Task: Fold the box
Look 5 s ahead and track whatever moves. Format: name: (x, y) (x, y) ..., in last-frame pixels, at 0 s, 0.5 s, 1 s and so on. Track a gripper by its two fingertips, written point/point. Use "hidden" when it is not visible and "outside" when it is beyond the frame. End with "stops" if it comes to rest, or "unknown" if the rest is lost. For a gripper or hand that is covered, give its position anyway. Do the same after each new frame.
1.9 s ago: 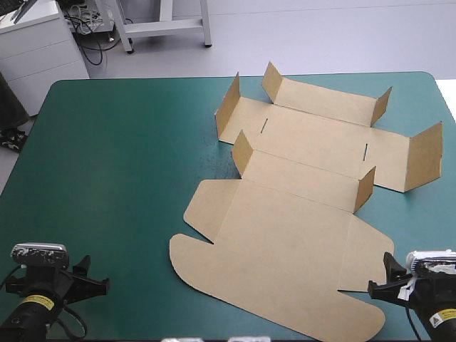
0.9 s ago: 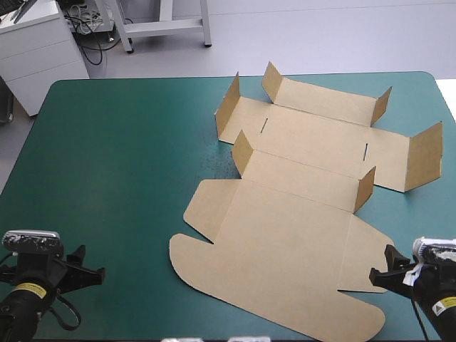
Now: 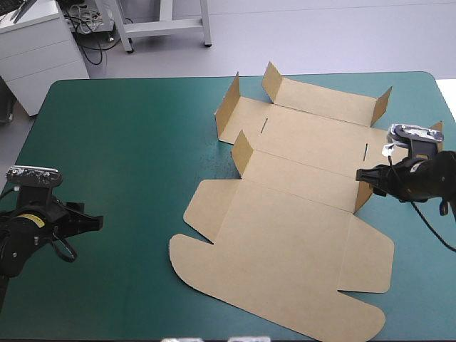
brown cardboard box: (299, 204) (299, 204) (299, 204) (295, 203) (291, 203) (285, 209) (278, 216) stops
left gripper: (31, 203)/(83, 204) (30, 206)/(79, 207) (30, 207)/(79, 209) (30, 209)/(79, 212) (29, 211)/(79, 215) (29, 213)/(79, 218) (29, 215)/(78, 221) (38, 215)/(84, 220) (59, 214)/(98, 218) (83, 198)/(106, 210) (108, 193)/(119, 207)
right gripper: (370, 170)/(410, 175) (360, 183)/(391, 185) (356, 186)/(372, 188) (341, 168)/(352, 167) (325, 150)/(331, 146) (303, 149)/(307, 144) (280, 151)/(282, 146) (275, 139)/(282, 128) (284, 114)/(306, 95) (306, 109)/(336, 95) (320, 109)/(355, 99)

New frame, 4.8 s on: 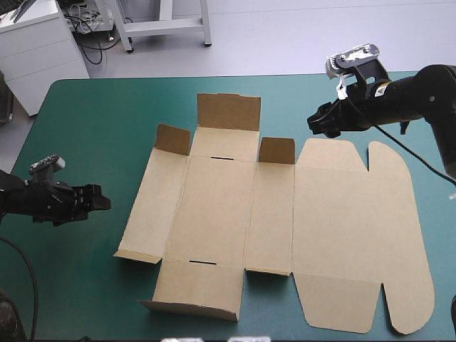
brown cardboard box: (278, 219) (280, 219) (282, 219) (284, 219) (278, 215) (273, 211) (229, 213) (236, 201) (253, 201) stops
left gripper: (97, 187)/(110, 204) (121, 201)/(132, 210) (145, 214)/(154, 215) (170, 227)/(176, 221) (172, 188)/(177, 184) (174, 150)/(178, 147) (192, 118)/(193, 122) (209, 104)/(209, 109) (222, 106)/(223, 111) (227, 109)/(228, 114) (230, 112)/(230, 117)
right gripper: (320, 109)/(354, 99) (321, 109)/(355, 99) (322, 108)/(356, 99) (323, 108)/(357, 99) (333, 106)/(369, 98) (344, 105)/(381, 98) (387, 92)/(428, 90) (405, 84)/(448, 85) (402, 76)/(440, 79) (382, 79)/(412, 82) (359, 86)/(379, 87)

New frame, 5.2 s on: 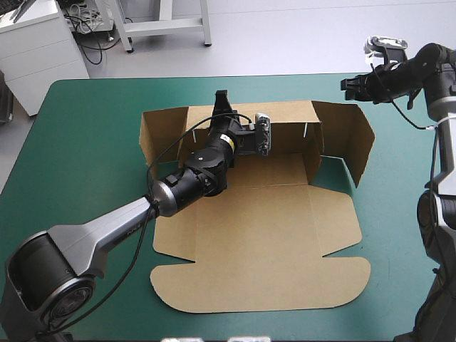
brown cardboard box: (256, 202) (258, 202) (255, 204) (254, 204) (253, 204) (252, 204) (252, 204) (262, 210) (266, 212) stops
left gripper: (232, 113)/(232, 118) (234, 113)/(234, 118) (234, 113)/(234, 118) (234, 113)/(234, 118) (234, 113)/(234, 118) (234, 113)/(234, 118) (232, 112)/(232, 117) (245, 109)/(245, 139) (257, 114)/(260, 163) (228, 91)/(248, 141) (174, 73)/(208, 112)
right gripper: (351, 88)/(368, 89) (346, 102)/(356, 103) (339, 110)/(346, 111) (328, 137)/(333, 135) (318, 161)/(320, 158) (302, 155)/(306, 151) (305, 145)/(314, 138) (308, 143)/(317, 136) (310, 140)/(318, 135) stops

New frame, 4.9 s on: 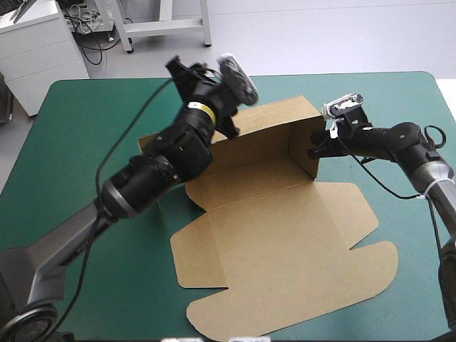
brown cardboard box: (266, 213) (266, 214) (269, 215) (280, 217) (288, 222) (290, 226) (289, 217) (289, 209) stops
left gripper: (202, 70)/(236, 118) (104, 80)/(140, 99) (54, 110)/(87, 113) (51, 148)/(82, 149) (52, 161)/(85, 163) (53, 162)/(85, 163) stops
right gripper: (311, 140)/(318, 135) (311, 139)/(319, 135) (315, 138)/(323, 134) (329, 131)/(337, 129) (340, 133)/(348, 131) (343, 140)/(352, 138) (336, 126)/(353, 124) (329, 118)/(353, 116) (323, 133)/(349, 130) (317, 147)/(344, 143) (329, 143)/(338, 141)

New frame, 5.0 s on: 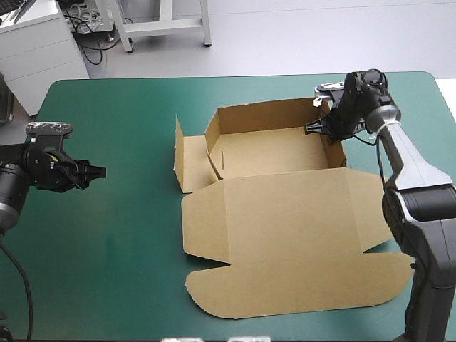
brown cardboard box: (289, 211) (286, 191) (280, 165) (255, 155) (258, 152) (268, 149) (277, 147) (277, 150) (276, 154) (272, 159) (265, 166)
left gripper: (56, 160)/(88, 162) (56, 161)/(89, 162) (81, 153)/(94, 154) (110, 135)/(115, 137) (136, 120)/(139, 123) (161, 105)/(164, 111) (185, 92)/(187, 100) (201, 87)/(202, 94) (212, 85)/(214, 90) (201, 93)/(213, 95) (192, 100)/(208, 100)
right gripper: (329, 143)/(338, 141) (332, 117)/(340, 116) (340, 89)/(348, 88) (331, 77)/(339, 76) (331, 74)/(340, 73) (336, 73)/(345, 72) (340, 72)/(348, 71) (339, 76)/(347, 75) (336, 79)/(345, 79) (330, 85)/(338, 84) (321, 93)/(329, 92)

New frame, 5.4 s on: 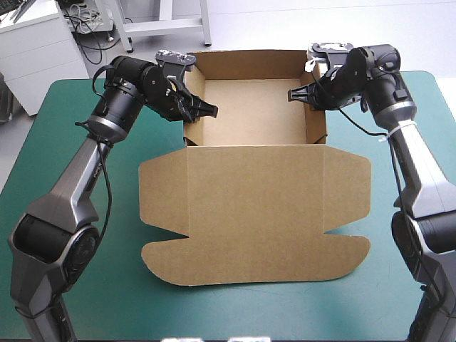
brown cardboard box: (255, 175) (247, 186) (246, 201) (246, 204) (246, 204) (246, 204) (246, 204) (247, 204) (253, 203) (258, 203) (316, 186)
left gripper: (190, 105)/(197, 106) (185, 115)/(192, 117) (189, 130)/(196, 131) (191, 137)/(198, 138) (182, 130)/(201, 133) (166, 116)/(198, 121) (120, 112)/(160, 121) (78, 210)/(114, 222) (80, 224)/(114, 237) (82, 238)/(113, 251) (83, 244)/(113, 257)
right gripper: (311, 102)/(319, 101) (305, 116)/(313, 116) (301, 133)/(308, 133) (299, 138)/(306, 138) (293, 135)/(313, 134) (289, 128)/(320, 126) (294, 111)/(328, 109) (293, 121)/(324, 120) (300, 129)/(320, 128) (306, 137)/(315, 137) (367, 119)/(375, 119)

